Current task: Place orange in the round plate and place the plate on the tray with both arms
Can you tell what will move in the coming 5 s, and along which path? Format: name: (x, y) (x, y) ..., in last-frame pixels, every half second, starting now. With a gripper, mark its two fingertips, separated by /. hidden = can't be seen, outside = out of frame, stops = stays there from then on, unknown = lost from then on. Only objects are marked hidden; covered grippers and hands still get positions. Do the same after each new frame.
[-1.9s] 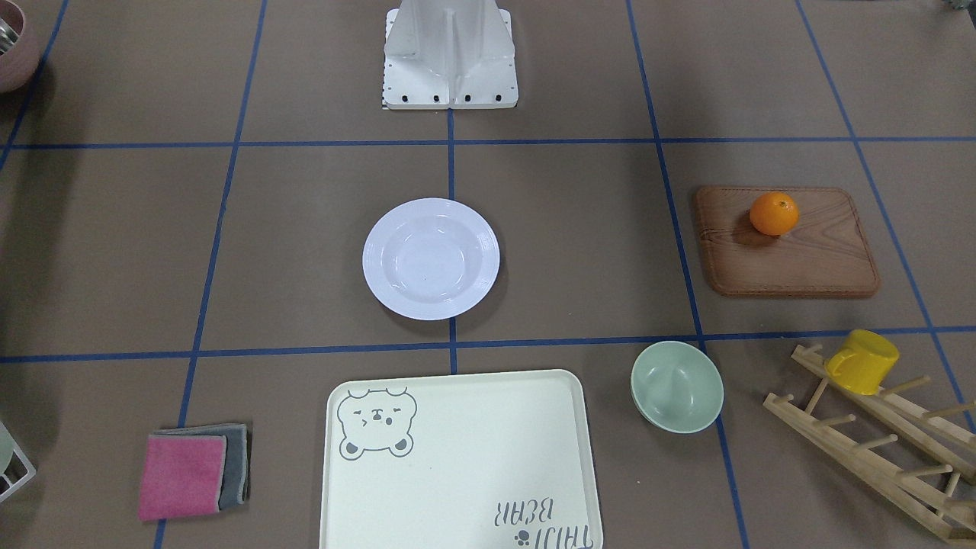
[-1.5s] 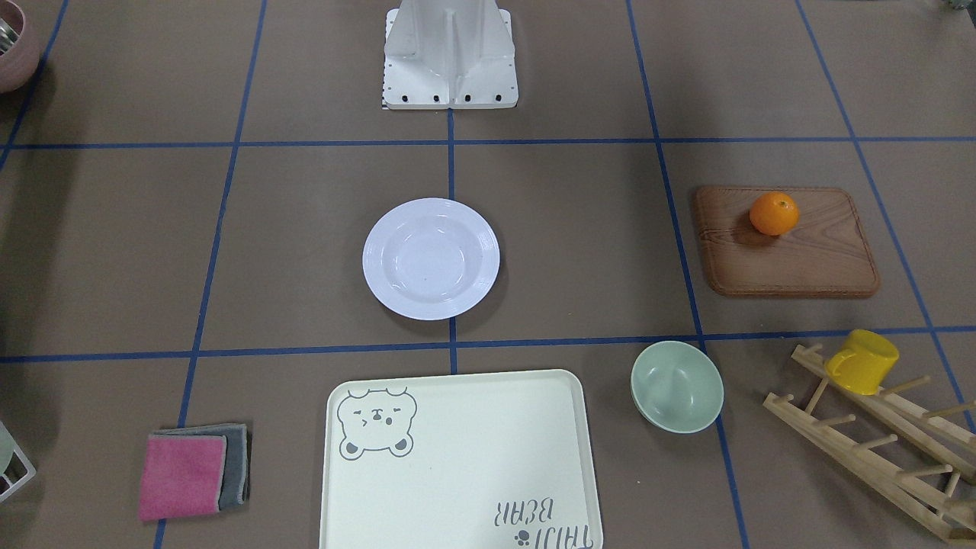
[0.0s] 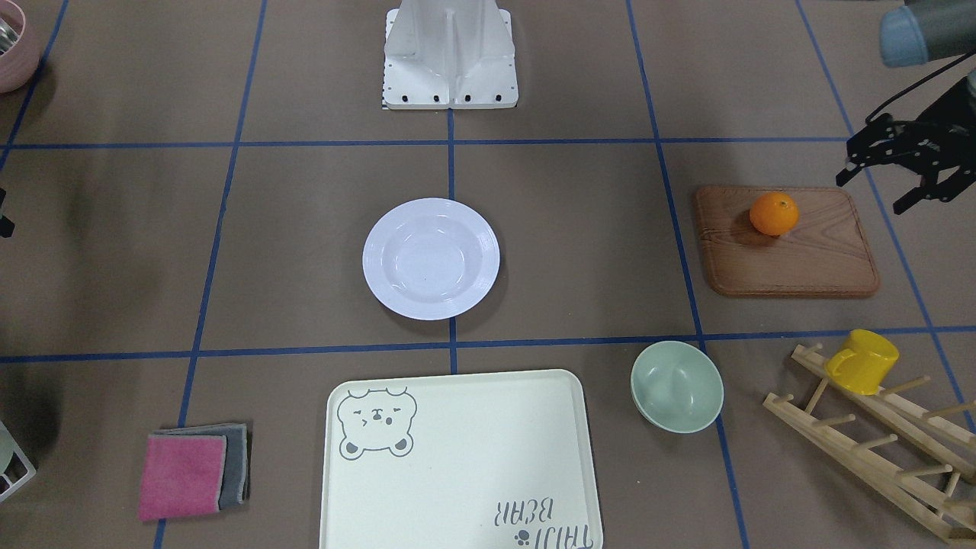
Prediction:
orange: (773, 214) (773, 214) (773, 214) (773, 215) (761, 218) (678, 224) (547, 231) (454, 238) (445, 244) (435, 250) (432, 252)
robot's left gripper: (894, 210)/(839, 185) (822, 232)/(769, 216) (810, 225)/(760, 208) (803, 230)/(757, 213) (785, 229)/(746, 212) (705, 244)/(662, 228) (551, 235)/(505, 225) (471, 257)/(427, 253) (458, 263)/(409, 258) (479, 268)/(424, 259) (665, 274)/(604, 256)
robot's right gripper: (7, 234)/outside (27, 234)/outside (28, 233)/outside (27, 233)/outside (28, 233)/outside (32, 236)/outside (62, 246)/(1, 248) (117, 250)/(63, 251) (142, 246)/(90, 248) (177, 242)/(133, 242) (244, 222)/(211, 217)

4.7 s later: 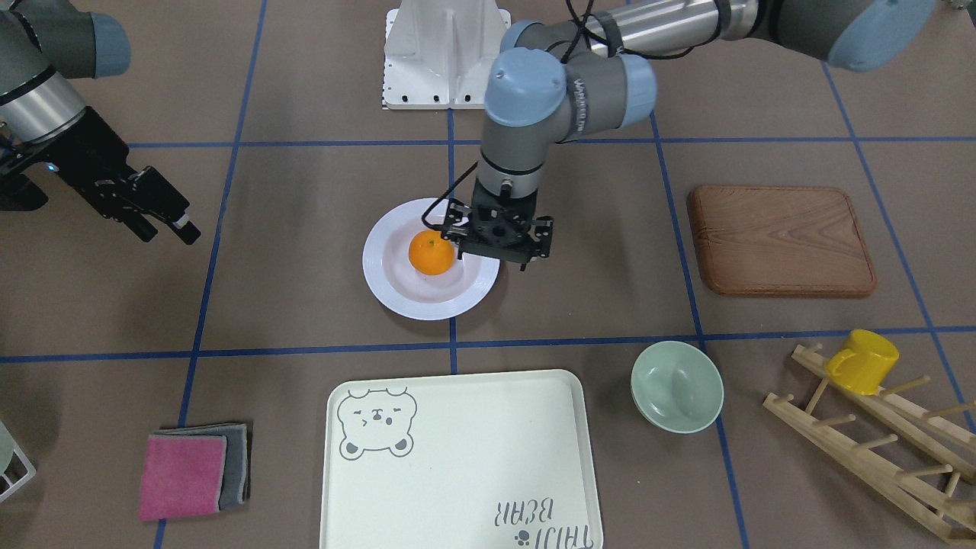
orange: (432, 252) (432, 252) (432, 252) (432, 252) (434, 254) (437, 256) (442, 268) (449, 283) (455, 298) (458, 392) (454, 492)
white round plate: (432, 258) (432, 258) (432, 258) (432, 258) (434, 261) (437, 263) (438, 268) (440, 274) (441, 280) (446, 370) (447, 462)
robot's left gripper: (519, 272)/(462, 261) (744, 273)/(682, 253) outside/(914, 226) outside outside outside outside outside stops
robot's right gripper: (195, 240)/(154, 239) (269, 216)/(239, 210) (329, 202)/(305, 197) (372, 214)/(350, 207) (388, 226)/(366, 218) (399, 234)/(386, 229) (396, 235)/(393, 234) (395, 236)/(394, 236) (392, 236)/(392, 236) (400, 303)/(400, 302) (418, 401)/(418, 400)

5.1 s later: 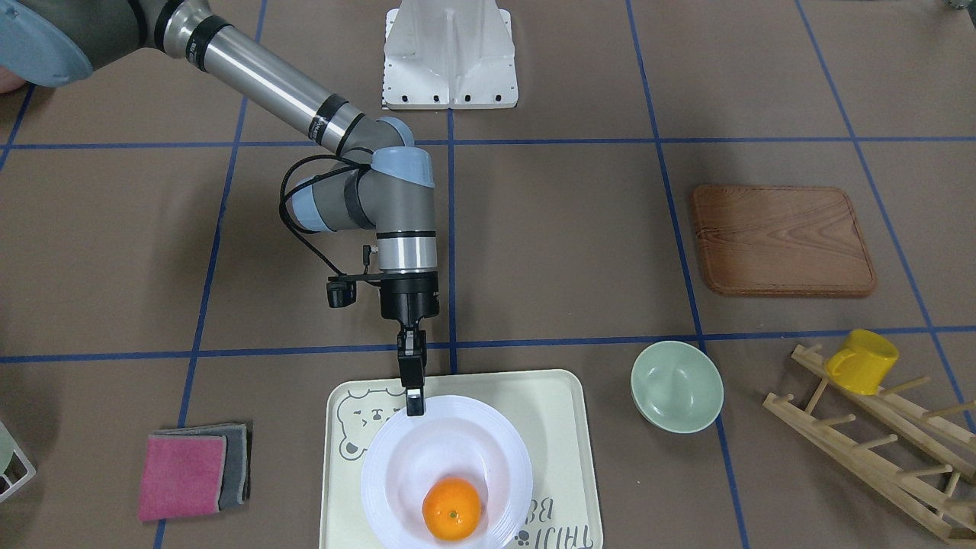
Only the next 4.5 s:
orange: (453, 509) (447, 504) (441, 499) stops
robot's right gripper: (418, 411)/(418, 410) (420, 392)/(411, 381) (375, 354)/(334, 334) (159, 348)/(94, 335) outside outside outside outside stops

